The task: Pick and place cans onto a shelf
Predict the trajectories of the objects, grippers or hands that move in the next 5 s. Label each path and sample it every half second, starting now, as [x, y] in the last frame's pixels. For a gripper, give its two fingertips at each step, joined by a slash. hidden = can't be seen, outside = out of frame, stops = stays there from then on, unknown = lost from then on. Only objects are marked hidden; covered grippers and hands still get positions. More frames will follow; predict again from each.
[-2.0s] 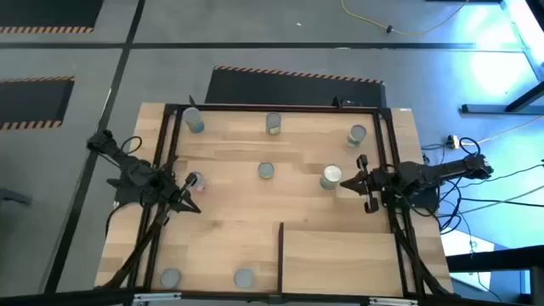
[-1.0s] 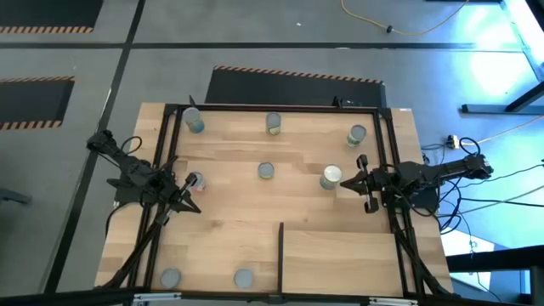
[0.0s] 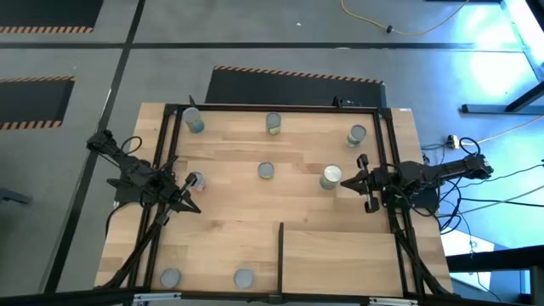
robot's left gripper: [201, 213]/[201, 213] [206, 202]/[206, 202] [204, 175]/[204, 175] [199, 175]/[199, 175] [199, 183]/[199, 183] stops
robot's right gripper: [340, 184]/[340, 184] [343, 177]/[342, 176] [356, 164]/[356, 164] [360, 170]/[361, 170] [358, 169]/[358, 168] [357, 169]/[358, 168] [351, 176]/[351, 174] [324, 170]/[326, 164] [293, 152]/[295, 145] [272, 157]/[274, 152] [261, 162]/[264, 158]

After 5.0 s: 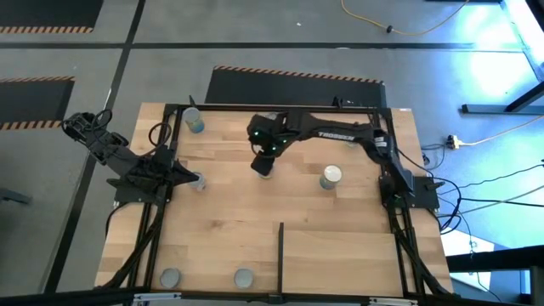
green-labelled can: [266, 171] hidden hidden hidden hidden hidden hidden hidden hidden [318, 209] [340, 218]
robot's right gripper: [261, 162]/[264, 158] [260, 175]/[263, 170] [262, 178]/[265, 173] [261, 181]/[263, 176] [262, 179]/[263, 177] [262, 176]/[262, 176] [266, 169]/[266, 169] [283, 164]/[283, 164] [302, 168]/[302, 168] [320, 218]/[320, 218] [336, 225]/[336, 225]

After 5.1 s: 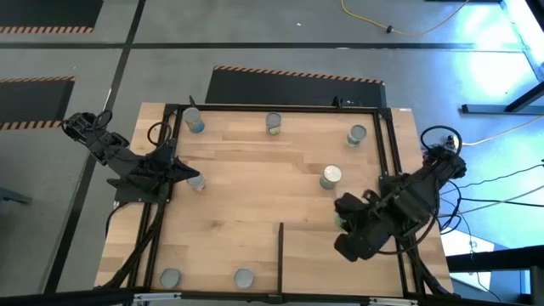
green-labelled can: [344, 220] hidden hidden hidden hidden hidden hidden hidden [380, 281] stops
robot's left gripper: [201, 175]/[201, 175] [201, 174]/[201, 174] [202, 170]/[202, 170] [202, 165]/[202, 165] [202, 164]/[202, 164] [202, 164]/[202, 164] [202, 164]/[202, 164] [202, 166]/[202, 166] [201, 170]/[201, 170] [199, 177]/[199, 181] [176, 217]/[175, 220]
robot's right gripper: [344, 228]/[344, 228] [365, 255]/[365, 255] [366, 266]/[366, 266] [371, 283]/[371, 283] [373, 284]/[374, 284] [374, 287]/[376, 285] [377, 276]/[380, 274] [358, 253]/[359, 252] [334, 231]/[334, 231] [317, 202]/[317, 202] [310, 182]/[310, 181]

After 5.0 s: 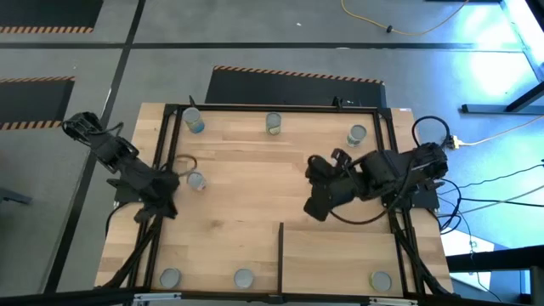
teal-labelled can: [171, 278] [171, 278] [171, 278] [171, 278] [171, 278] [171, 278] hidden hidden hidden hidden [266, 180]
robot's left gripper: [176, 217]/[175, 220] [172, 234]/[170, 238] [170, 259]/[168, 263] [172, 271]/[171, 276] [175, 270]/[174, 274] [173, 268]/[172, 273] [174, 268]/[173, 272] [175, 262]/[175, 262] [189, 231]/[189, 231] [211, 179]/[211, 179] [261, 169]/[261, 169]
robot's right gripper: [310, 182]/[310, 181] [307, 162]/[307, 161] [307, 150]/[307, 149] [307, 149]/[307, 148] [307, 149]/[307, 148] [306, 150]/[307, 149] [306, 150]/[307, 149] [306, 150]/[307, 149] [312, 149]/[312, 148] [320, 145]/[320, 144] [330, 138]/[331, 137]

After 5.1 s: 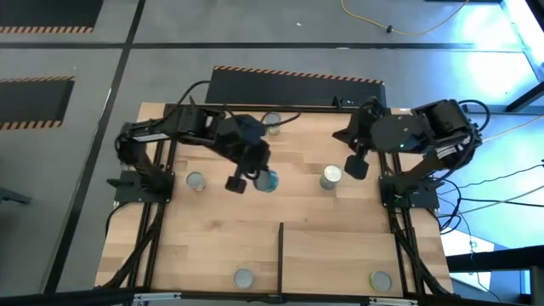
teal-labelled can: [266, 180] [286, 137] [300, 110] [302, 107] [304, 105] [308, 104] [309, 104] [309, 105] [309, 108] [309, 110] [310, 113]
robot's left gripper: [269, 170]/[269, 170] [292, 133]/[292, 133] [295, 98]/[295, 98] [297, 101]/[297, 101] [297, 95]/[297, 95] [304, 96]/[304, 96] [302, 96]/[302, 96] [304, 99]/[304, 99] [304, 101]/[304, 101] [305, 103]/[305, 103] [308, 106]/[308, 106]
robot's right gripper: [333, 136]/[333, 136] [333, 137]/[334, 136] [329, 133]/[329, 132] [317, 131]/[319, 127] [312, 120]/[317, 114] [309, 118]/[314, 112] [311, 115]/[316, 110] stops

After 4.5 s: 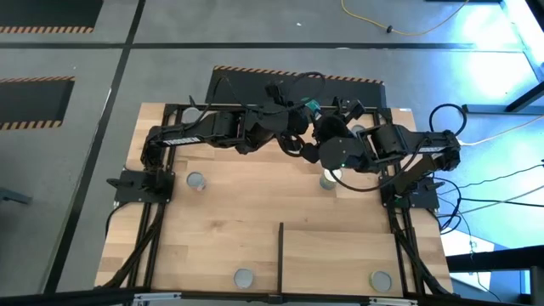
teal-labelled can: [309, 110] [310, 113] [310, 115] [310, 117] [309, 117] [309, 119] [316, 127] [326, 137] [337, 197] [347, 222] [350, 258]
robot's left gripper: [305, 103]/[305, 103] [308, 106]/[308, 106] [309, 110]/[309, 110] [310, 114]/[310, 114] [310, 114]/[310, 114] [310, 113]/[310, 115] [302, 103]/[302, 106] [261, 85]/[262, 88] [228, 112]/[229, 116] [218, 169]/[216, 172] [213, 177]/[212, 180]
robot's right gripper: [311, 115]/[316, 110] [313, 112]/[318, 107] [313, 112]/[318, 107] [312, 117]/[318, 112] [314, 115]/[315, 114] [314, 116]/[315, 115] [315, 115]/[315, 115] [331, 132]/[332, 131] [341, 189]/[341, 188] [350, 213]/[351, 212] [351, 246]/[351, 245]

